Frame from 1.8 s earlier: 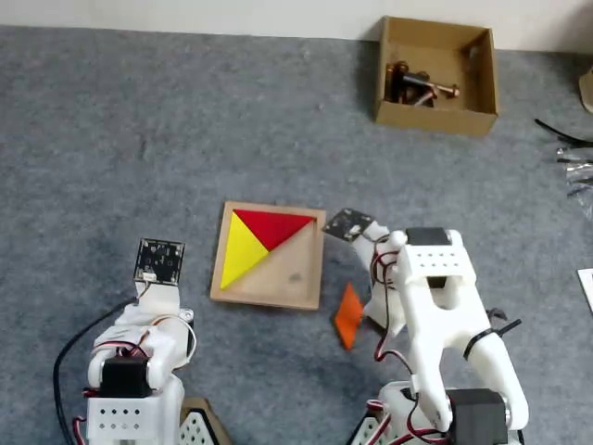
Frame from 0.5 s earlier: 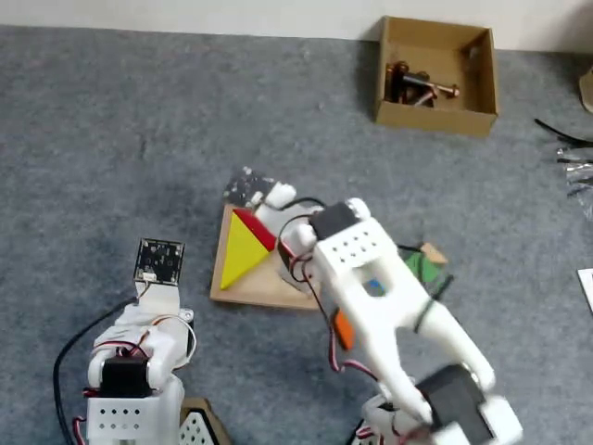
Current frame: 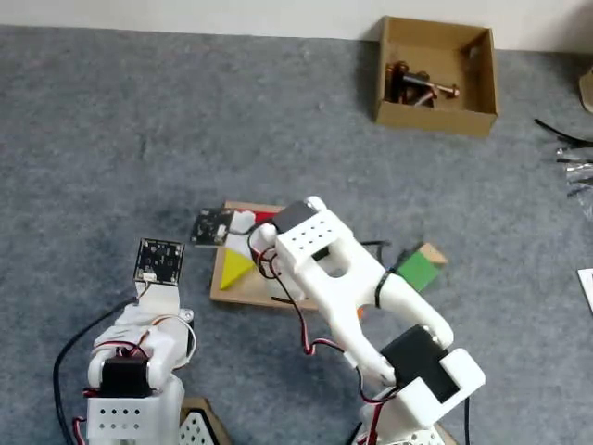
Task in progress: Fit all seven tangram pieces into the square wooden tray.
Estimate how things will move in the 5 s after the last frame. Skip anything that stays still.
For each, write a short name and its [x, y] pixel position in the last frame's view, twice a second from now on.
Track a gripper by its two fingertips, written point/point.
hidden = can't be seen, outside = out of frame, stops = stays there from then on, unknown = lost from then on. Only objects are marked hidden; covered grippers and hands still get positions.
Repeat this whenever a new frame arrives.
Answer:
dark purple triangle: hidden hidden hidden [288, 281] [287, 279] [286, 276] [285, 275] [285, 275] [286, 275] [290, 279] [299, 289]
right gripper: [291, 289]/[300, 265] [291, 289]/[294, 264] [296, 292]/[294, 268] [296, 293]/[288, 269] [291, 289]/[289, 265] [287, 284]/[291, 261] [283, 279]/[292, 257] [279, 272]/[293, 254] [278, 269]/[295, 253] [281, 272]/[299, 256] [288, 282]/[304, 263]

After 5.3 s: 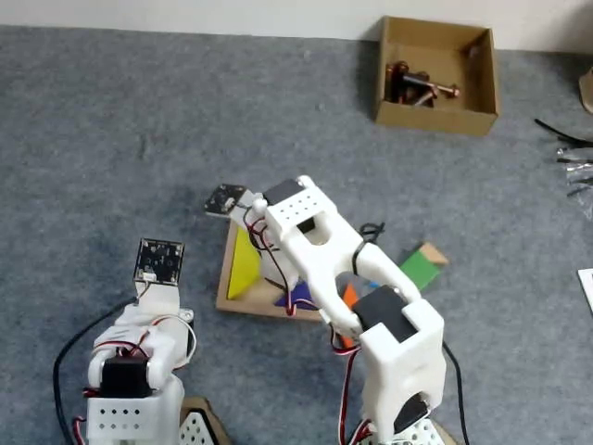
right gripper: [292, 288]/[306, 268] [292, 288]/[306, 268] [288, 249]/[306, 232] [332, 214]/[353, 199] [415, 222]/[439, 213] [442, 254]/[467, 249] [408, 273]/[431, 263] [375, 283]/[401, 278] [355, 299]/[382, 293] [354, 306]/[379, 297] [358, 303]/[381, 294]

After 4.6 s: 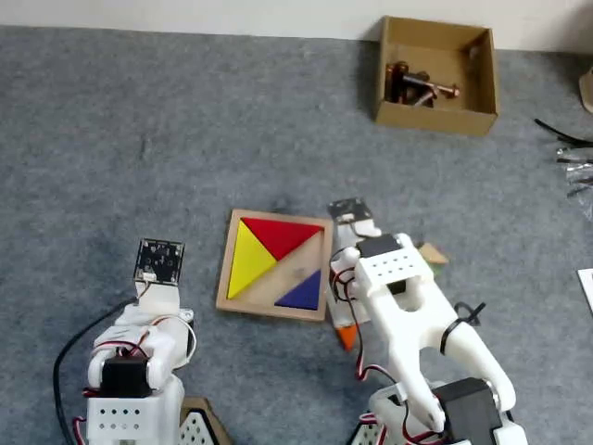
right gripper: [354, 307]/[379, 298] [359, 302]/[381, 294] [362, 300]/[382, 291] [367, 301]/[386, 291] [394, 288]/[416, 282] [435, 267]/[461, 264] [405, 281]/[429, 274] [372, 296]/[396, 285] [340, 315]/[363, 300] [337, 324]/[361, 308] [335, 327]/[358, 310]

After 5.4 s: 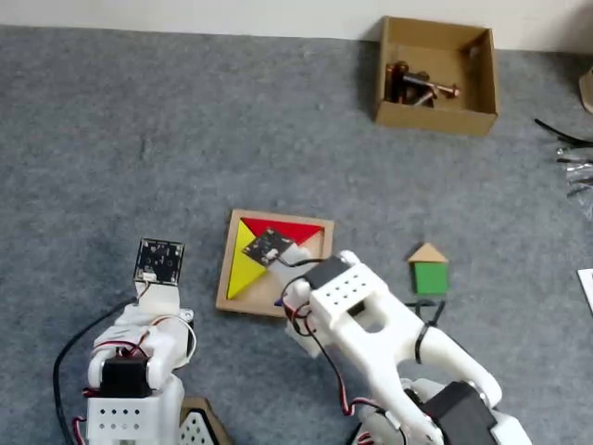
right gripper: [321, 333]/[343, 314] [335, 324]/[358, 308] [349, 316]/[373, 302] [352, 322]/[375, 307] [353, 321]/[375, 308] [351, 316]/[374, 304] [347, 313]/[370, 301] [347, 312]/[369, 300] [347, 312]/[369, 300] stops

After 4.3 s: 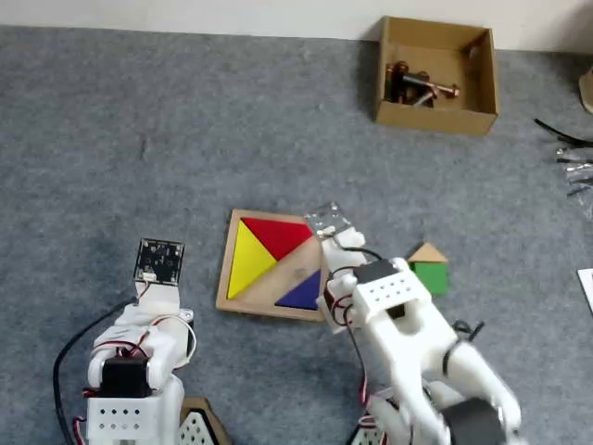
orange parallelogram: [357, 306] [360, 306] [362, 307] [356, 296] [336, 269] [316, 242] [308, 225] hidden hidden hidden [308, 257]
right gripper: [347, 311]/[369, 300] [350, 310]/[371, 300] [352, 309]/[373, 300] [346, 297]/[366, 290] [326, 271]/[346, 266] [306, 245]/[326, 241] [297, 234]/[317, 232] [295, 250]/[315, 248] [295, 258]/[315, 254] [297, 260]/[316, 253] [298, 261]/[318, 252]

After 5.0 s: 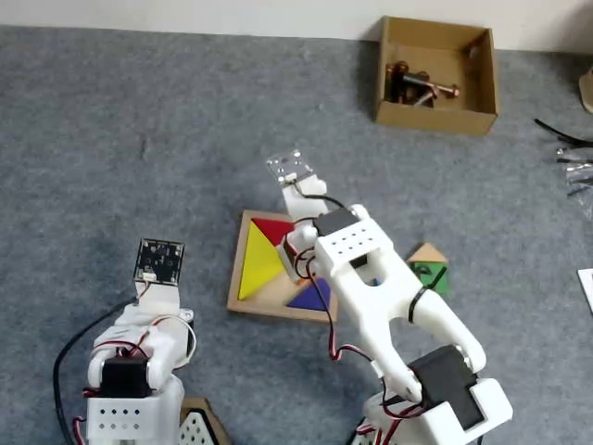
orange parallelogram: [308, 257] hidden hidden hidden hidden [314, 263] [312, 261] [310, 258] hidden [284, 278] [284, 278]
right gripper: [298, 261]/[318, 252] [299, 263]/[319, 254] [300, 264]/[320, 255] [302, 266]/[322, 257] [306, 268]/[325, 259] [307, 271]/[327, 261] [306, 269]/[325, 260] [302, 269]/[321, 259] [295, 279]/[314, 267] [288, 288]/[305, 274] [283, 284]/[301, 269]

